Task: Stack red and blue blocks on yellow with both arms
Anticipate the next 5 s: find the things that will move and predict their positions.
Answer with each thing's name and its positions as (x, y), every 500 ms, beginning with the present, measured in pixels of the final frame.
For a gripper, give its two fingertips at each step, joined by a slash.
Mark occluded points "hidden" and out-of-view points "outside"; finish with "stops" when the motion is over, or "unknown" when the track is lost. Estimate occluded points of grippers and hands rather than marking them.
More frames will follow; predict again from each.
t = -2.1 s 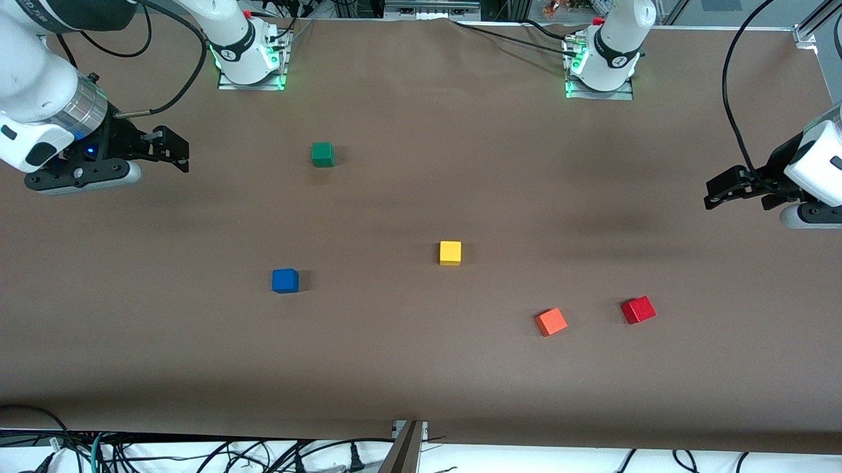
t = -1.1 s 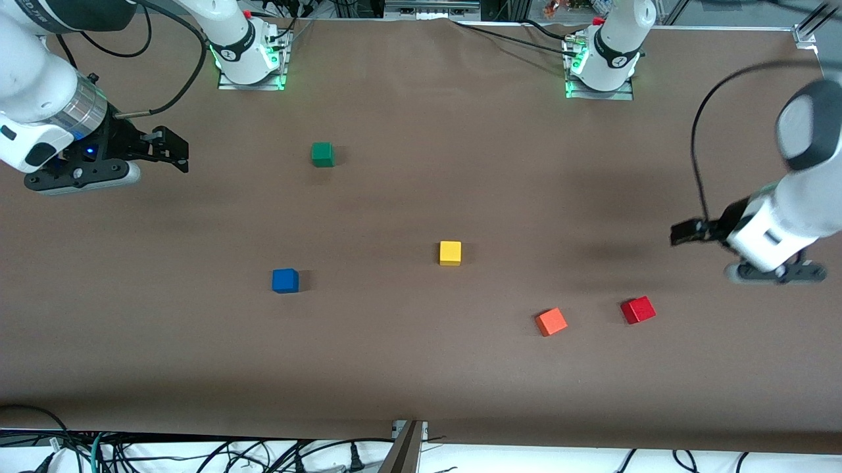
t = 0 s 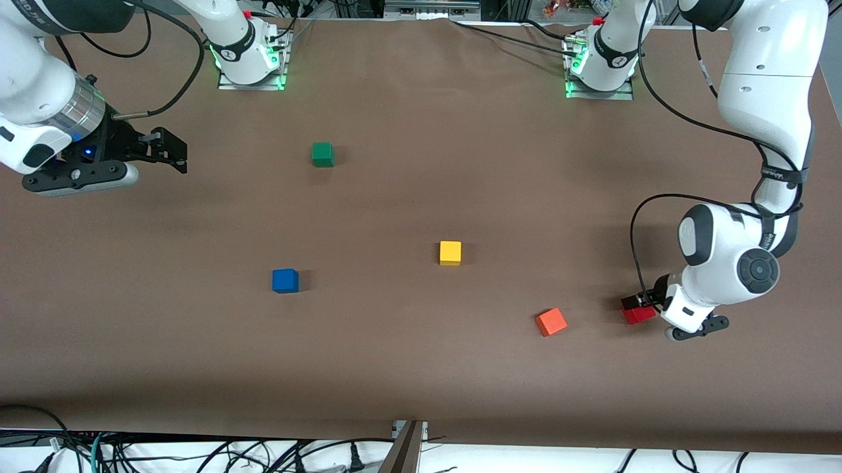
red block: (638, 310) (636, 311) (632, 316) (549, 283) (471, 246) (450, 239) stops
robot's left gripper: (624, 305)/(656, 296) (616, 305)/(642, 297) (615, 311)/(634, 305) (542, 280)/(564, 279) (447, 232)/(469, 235) (436, 230)/(456, 234) (437, 231)/(457, 235) (434, 231)/(462, 237) (485, 264)/(529, 265) (611, 253)/(664, 252) (678, 223)/(730, 225)
robot's right gripper: (131, 177)/(183, 170) (130, 177)/(182, 170) (130, 177)/(182, 170) (130, 178)/(182, 171) (129, 178)/(181, 171) (129, 178)/(181, 171) (129, 178)/(181, 171) (129, 179)/(181, 172) (136, 192)/(187, 185) (190, 228)/(233, 220) (239, 271)/(276, 266)

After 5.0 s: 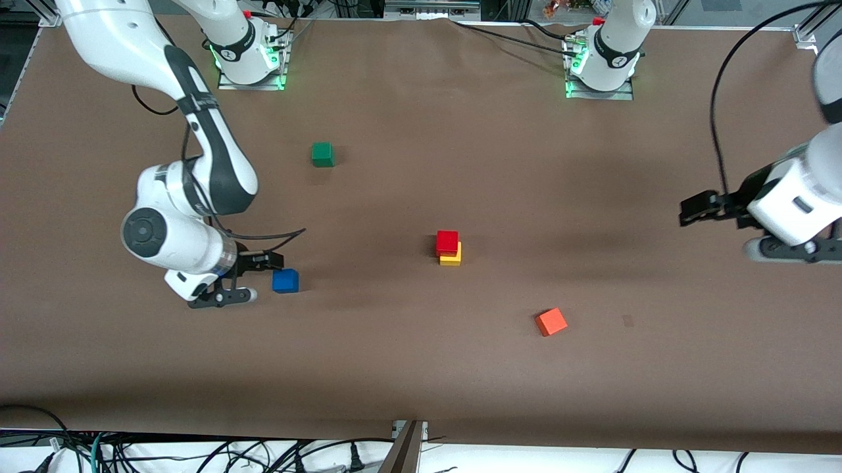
blue block: (286, 280) (285, 280) (283, 279) (304, 267) (375, 240) (416, 231) hidden hidden hidden hidden hidden
robot's left gripper: (682, 220)/(734, 223) (697, 180)/(751, 182) (701, 184)/(753, 184) (701, 191)/(753, 192) (700, 192)/(752, 192) (703, 199)/(756, 199) stops
robot's right gripper: (241, 272)/(277, 267) (261, 281)/(295, 278) (274, 283)/(293, 282) (291, 266)/(312, 266) (365, 240)/(388, 239) (415, 234)/(438, 234) (433, 239)/(455, 238) stops

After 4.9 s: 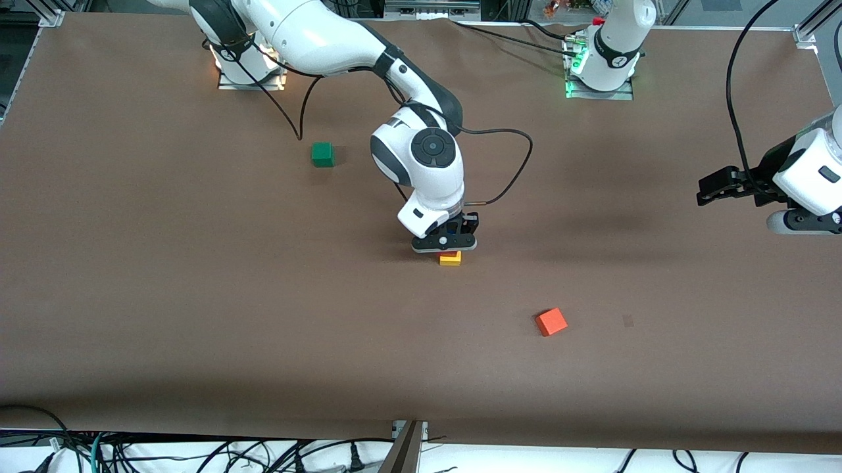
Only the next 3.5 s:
robot's right gripper: (437, 239)/(458, 238) (432, 239)/(464, 238) (427, 240)/(465, 239) (382, 245)/(425, 248) (305, 221)/(352, 223) (195, 167)/(244, 165) (139, 145)/(189, 142) (116, 145)/(166, 141)

